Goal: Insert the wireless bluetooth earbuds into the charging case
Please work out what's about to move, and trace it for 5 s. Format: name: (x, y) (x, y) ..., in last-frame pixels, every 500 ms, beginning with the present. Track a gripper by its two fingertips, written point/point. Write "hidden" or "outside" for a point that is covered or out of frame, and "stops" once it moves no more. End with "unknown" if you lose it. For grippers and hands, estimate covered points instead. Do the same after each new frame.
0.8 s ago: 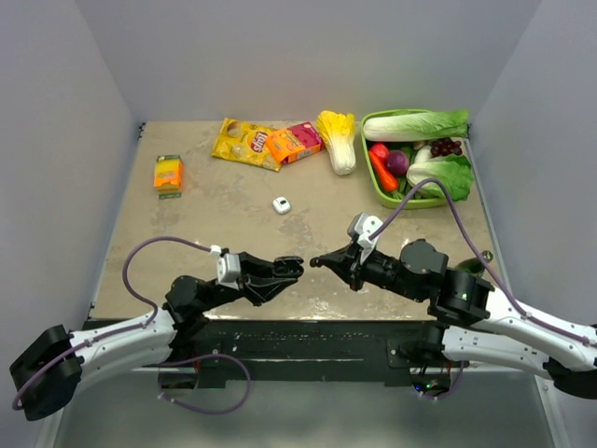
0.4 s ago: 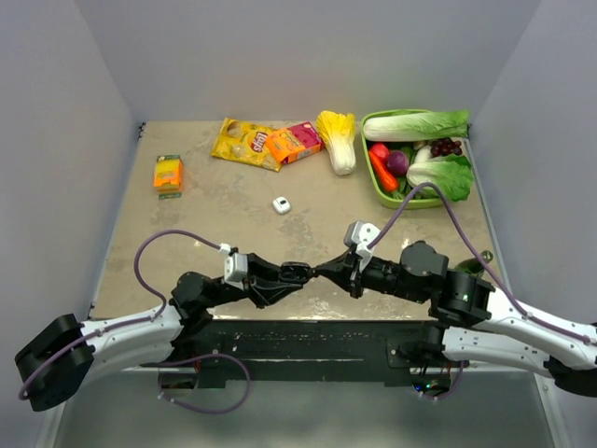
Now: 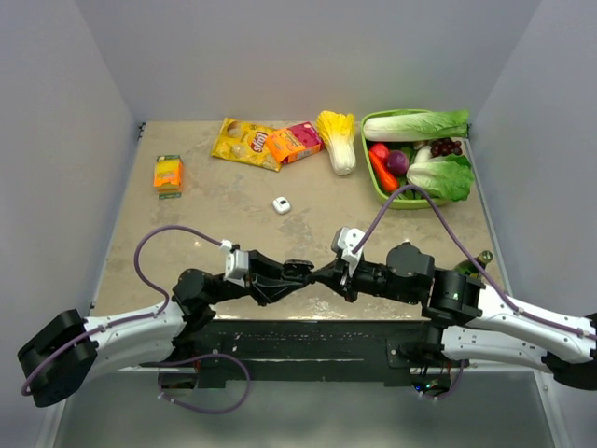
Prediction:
black charging case: (298, 270) (298, 271) (298, 270) (299, 265) (298, 258) (298, 252) (297, 251) (295, 254) (295, 256) stops
black earbud: (310, 277) (311, 270) (309, 267) (308, 262) (306, 258) (305, 254) (303, 253) (302, 255) (301, 258) stops
robot's left gripper: (304, 273)/(305, 283) (305, 274)/(306, 284) (306, 273)/(307, 283) (306, 269)/(307, 279) (305, 262)/(307, 271) (306, 254)/(308, 263) (306, 253)/(308, 262) (301, 256)/(303, 266) (302, 259)/(304, 269) stops
robot's right gripper: (311, 274)/(311, 274) (313, 266)/(313, 266) (312, 262)/(312, 262) (312, 259)/(312, 259) (310, 254)/(310, 254) (310, 250)/(310, 249) (315, 251)/(327, 238) (315, 249)/(328, 236) (311, 252)/(324, 238) (307, 254)/(320, 240) (306, 256)/(320, 240)

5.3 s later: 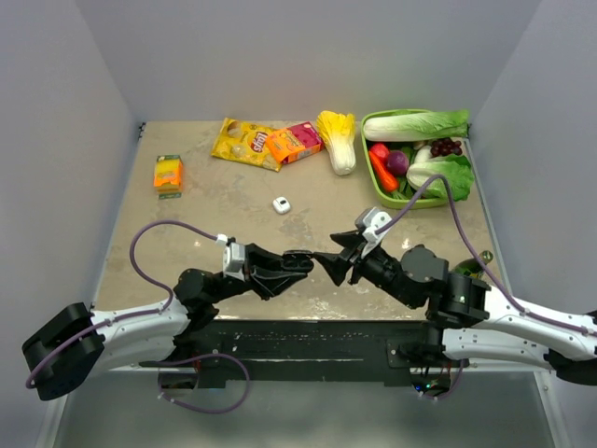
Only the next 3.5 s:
black charging case: (298, 260) (300, 266) (302, 272) (302, 273) (302, 272) (288, 250) (281, 239) (281, 239)
robot's left gripper: (305, 263)/(306, 273) (307, 269)/(308, 280) (309, 276)/(310, 286) (310, 277)/(310, 288) (308, 272)/(310, 282) (278, 239)/(285, 240) (287, 240)/(295, 240) (252, 243)/(278, 240)
robot's right gripper: (313, 252)/(329, 235) (310, 246)/(327, 231) (307, 245)/(324, 231) (300, 258)/(314, 243) (312, 252)/(328, 237) (307, 264)/(327, 249) (301, 271)/(320, 255) (304, 267)/(324, 252)

